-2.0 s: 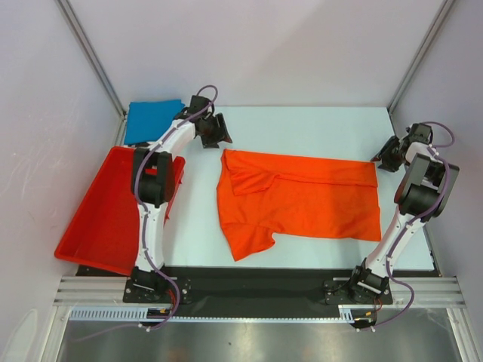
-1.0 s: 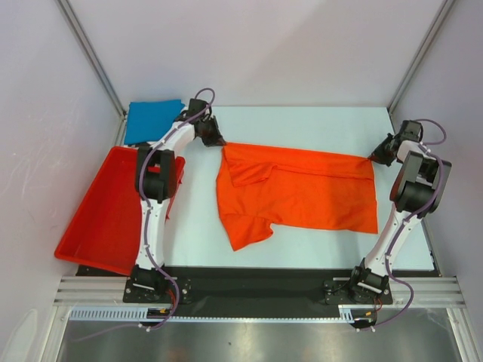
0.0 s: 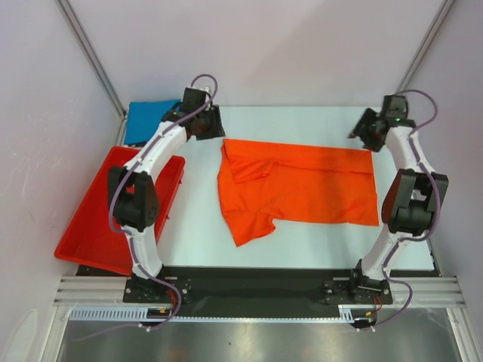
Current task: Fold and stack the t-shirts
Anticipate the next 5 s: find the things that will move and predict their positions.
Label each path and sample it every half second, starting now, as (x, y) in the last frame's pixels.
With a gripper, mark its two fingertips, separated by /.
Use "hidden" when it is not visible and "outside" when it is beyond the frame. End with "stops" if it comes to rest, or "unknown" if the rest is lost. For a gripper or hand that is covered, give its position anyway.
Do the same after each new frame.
robot's left gripper: (213, 137)/(224, 135) (224, 177)/(235, 177) (223, 180)/(234, 179) (222, 179)/(234, 179) (224, 181)/(236, 181) (230, 178)/(242, 177) (228, 176)/(239, 175) (229, 177)/(240, 175) (232, 171)/(243, 169) (240, 166)/(249, 162) (237, 172)/(246, 168)
robot's right gripper: (349, 137)/(362, 146) (265, 162)/(275, 170) (260, 164)/(270, 172) (257, 155)/(264, 163) (255, 149)/(261, 159) (258, 143)/(262, 154) (261, 148)/(263, 159) (266, 157)/(269, 164) (270, 171)/(272, 173) (273, 163)/(279, 167) (268, 165)/(269, 165)

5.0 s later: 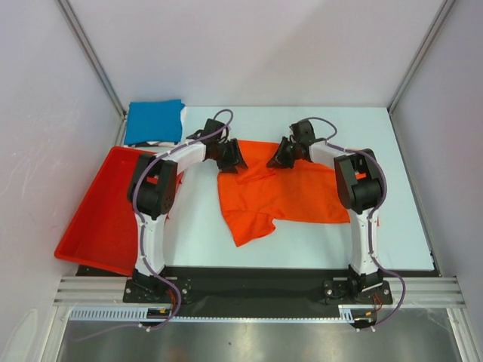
orange t-shirt: (292, 186) (292, 186) (292, 186) (292, 185) (292, 185) (292, 185) (289, 176) (288, 172) stops
robot's left gripper: (237, 172)/(246, 168) (221, 155)/(238, 152) (215, 140)/(231, 138) (218, 146)/(232, 144) (223, 149)/(230, 147) (226, 147)/(226, 147) (215, 136)/(221, 133) (201, 133)/(214, 129) (210, 191)/(217, 190) (218, 218)/(231, 212) (230, 215)/(232, 214)
robot's right gripper: (268, 165)/(269, 166) (289, 151)/(300, 158) (355, 140)/(370, 149) (364, 147)/(378, 155) (363, 153)/(372, 158) (366, 153)/(368, 154) (359, 137)/(364, 140) (377, 155)/(390, 166) (359, 182)/(369, 191) (358, 186)/(369, 196) (363, 198)/(374, 208)

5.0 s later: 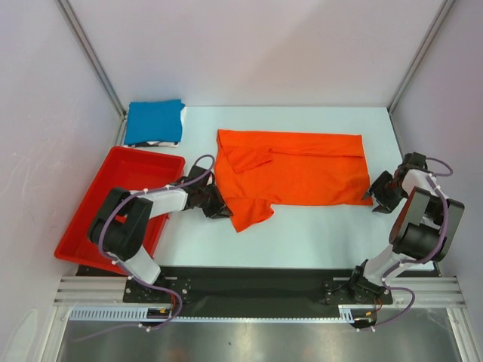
orange t-shirt: (288, 172) (288, 172) (288, 173) (288, 173) (288, 172) (290, 167) (291, 162) (291, 159) stops
robot's left gripper: (230, 215)/(232, 214) (230, 213)/(230, 213) (229, 214)/(229, 214) (227, 211)/(227, 211) (227, 211)/(227, 211) (229, 194)/(229, 194) (230, 157)/(230, 157) (233, 149)/(233, 149) (233, 149)/(233, 149) (234, 146)/(234, 146) (235, 144)/(235, 144)
robot's right gripper: (363, 199)/(374, 209) (367, 200)/(374, 208) (368, 201)/(368, 201) (365, 205)/(368, 208) (366, 210)/(366, 210) (366, 211)/(366, 211) (368, 186)/(368, 186) (367, 173)/(367, 173) (367, 168)/(368, 168) (366, 167)/(367, 168) (365, 163)/(368, 167)

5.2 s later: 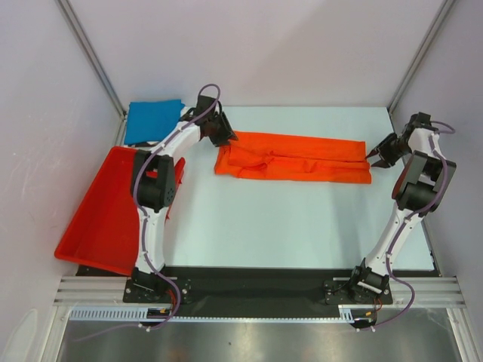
orange t-shirt: (291, 157) (291, 157) (291, 157) (291, 157) (291, 157) (291, 165) (289, 173) (288, 179) stops
robot's left gripper: (230, 143)/(237, 139) (211, 158)/(225, 154) (210, 176)/(223, 171) (212, 179)/(223, 171) (219, 175)/(219, 174) (212, 179)/(212, 179) (200, 200)/(210, 197) (200, 195)/(211, 193) (222, 185)/(230, 185) (252, 185)/(259, 185) (258, 186)/(266, 186)
robot's right gripper: (367, 158)/(372, 165) (364, 166)/(374, 180) (355, 177)/(366, 190) (356, 175)/(366, 188) (361, 178)/(365, 183) (367, 196)/(367, 196) (365, 204)/(374, 213) (336, 191)/(340, 193) (332, 184)/(336, 185) (330, 181)/(337, 184) (334, 170)/(343, 174)

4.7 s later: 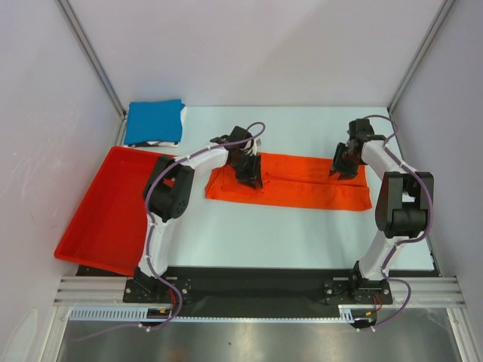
robot's left gripper: (256, 188)/(262, 187) (254, 185)/(263, 185) (221, 188)/(235, 189) (205, 201)/(216, 199) (205, 199)/(217, 195) (208, 199)/(218, 193) (207, 197)/(218, 191) (210, 199)/(220, 193) (209, 199)/(217, 193) (213, 180)/(213, 180) (221, 149)/(221, 149)
robot's right gripper: (331, 175)/(339, 178) (336, 177)/(345, 182) (347, 175)/(366, 190) (309, 140)/(327, 142) (309, 145)/(322, 144) (304, 154)/(312, 153) (302, 157)/(308, 156) (303, 157)/(306, 157) (306, 157)/(307, 157) (308, 158)/(308, 158) (317, 172)/(317, 172)

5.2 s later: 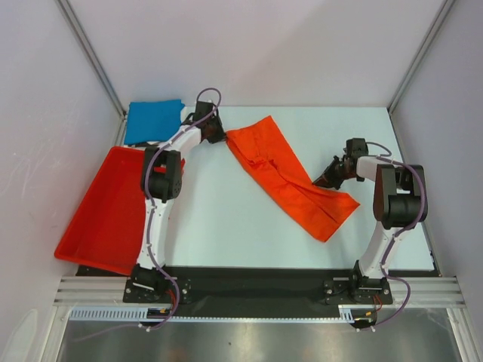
orange t-shirt: (290, 177) (289, 174) (291, 173) (291, 173) (291, 173) (288, 177) (285, 182) (285, 182) (282, 185) (276, 191) (270, 197)
robot's left gripper: (227, 139)/(227, 139) (235, 130)/(236, 130) (219, 132)/(234, 126) (234, 162)/(248, 158) (241, 204)/(255, 203) (255, 225)/(268, 223) (273, 252)/(287, 248) (286, 253)/(297, 246) (291, 251)/(292, 250) (263, 259)/(263, 259) (241, 265)/(244, 264)
robot's right gripper: (314, 184)/(314, 184) (315, 165)/(315, 165) (325, 164)/(339, 173) (339, 189)/(356, 196) (350, 206)/(355, 208) (335, 222)/(335, 222) (329, 222)/(340, 233) (330, 220)/(342, 231) (325, 216)/(338, 225) (306, 227)/(321, 232) (300, 252)/(314, 256)

